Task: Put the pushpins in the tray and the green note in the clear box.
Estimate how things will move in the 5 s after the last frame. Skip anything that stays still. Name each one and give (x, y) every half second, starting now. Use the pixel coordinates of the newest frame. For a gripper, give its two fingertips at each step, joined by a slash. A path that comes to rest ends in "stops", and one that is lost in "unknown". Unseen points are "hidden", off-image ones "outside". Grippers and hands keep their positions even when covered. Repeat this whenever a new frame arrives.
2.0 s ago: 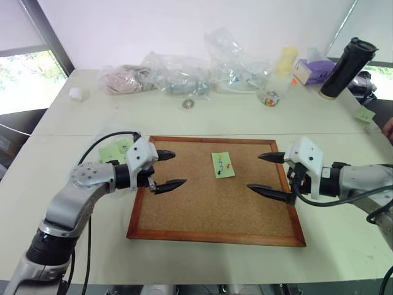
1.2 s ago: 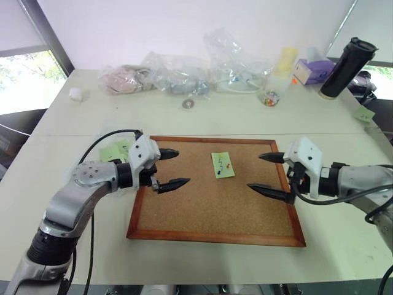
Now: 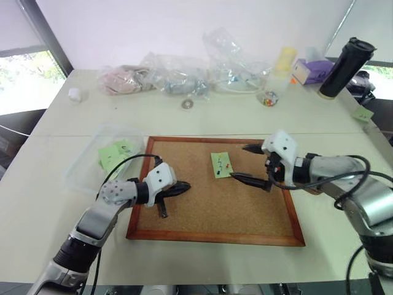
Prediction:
yellow pushpin: (220, 156) (220, 156) (220, 156) (220, 156) (236, 138) (312, 162) (313, 174) hidden hidden hidden hidden
red pushpin: (228, 165) hidden hidden (228, 165) (228, 165) (228, 165) (228, 165) (228, 165) (228, 165) (228, 165) (240, 153)
right gripper: (242, 148)/(230, 174) (230, 143)/(216, 161) (226, 149)/(217, 160) (221, 154)/(220, 155) (236, 136)/(235, 138) (311, 160)/(310, 161) (315, 166)/(303, 173) (281, 151)/(264, 167) (242, 155)/(228, 170) (232, 162)/(227, 168) (239, 152)/(237, 154)

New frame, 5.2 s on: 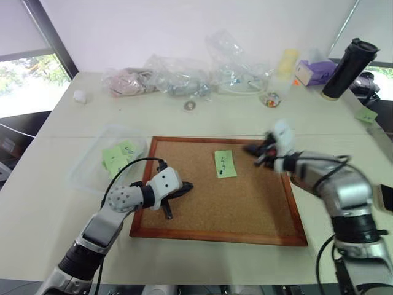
green paper note: (223, 164) (223, 164) (223, 164) (223, 164) (223, 164) (223, 164) (223, 164) (223, 164) (223, 164) (225, 162) (228, 157)
red pushpin: (246, 146) (299, 153) (316, 170) stops
blue pushpin: (220, 172) (220, 172) (220, 172) (220, 172) (220, 172) (220, 172) (220, 172) (220, 172) (220, 172) (221, 169) (224, 165)
right gripper: (244, 146)/(243, 148) (297, 153)/(296, 155) (319, 170)/(310, 174) (288, 166)/(269, 178) (232, 163)/(217, 181) (224, 168)/(216, 178) (218, 171)/(217, 173) (218, 170)/(215, 176) (218, 170)/(214, 176) (219, 168)/(218, 170) (223, 163)/(221, 166)

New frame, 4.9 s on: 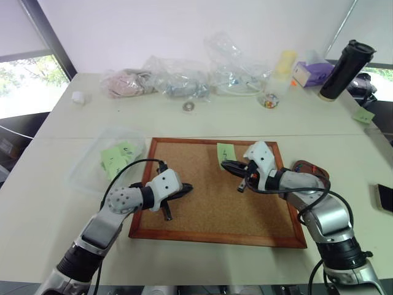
green paper note: (227, 157) (231, 159) (229, 156) (226, 154) (221, 158) (210, 166) (199, 175) (196, 176) (185, 156) (134, 141) (109, 164)
blue pushpin: (223, 164) (228, 168) (226, 167) (223, 165) (237, 165) (273, 167) (308, 170) hidden hidden hidden hidden
left gripper: (192, 185)/(193, 187) (192, 176)/(196, 183) (202, 146)/(216, 157) (215, 145)/(225, 149) (220, 152)/(222, 154) (210, 160)/(212, 161) (200, 167)/(202, 168) (198, 167)/(199, 169) (187, 147)/(188, 149) (134, 131)/(136, 132) (106, 142)/(116, 151)
right gripper: (222, 162)/(220, 165) (226, 167)/(225, 170) (224, 165)/(224, 168) (222, 163)/(221, 166) (236, 163)/(235, 166) (272, 166)/(271, 168) (308, 168)/(307, 170) (321, 167)/(307, 171) (298, 149)/(277, 162) (244, 145)/(234, 172) (229, 154)/(222, 184)

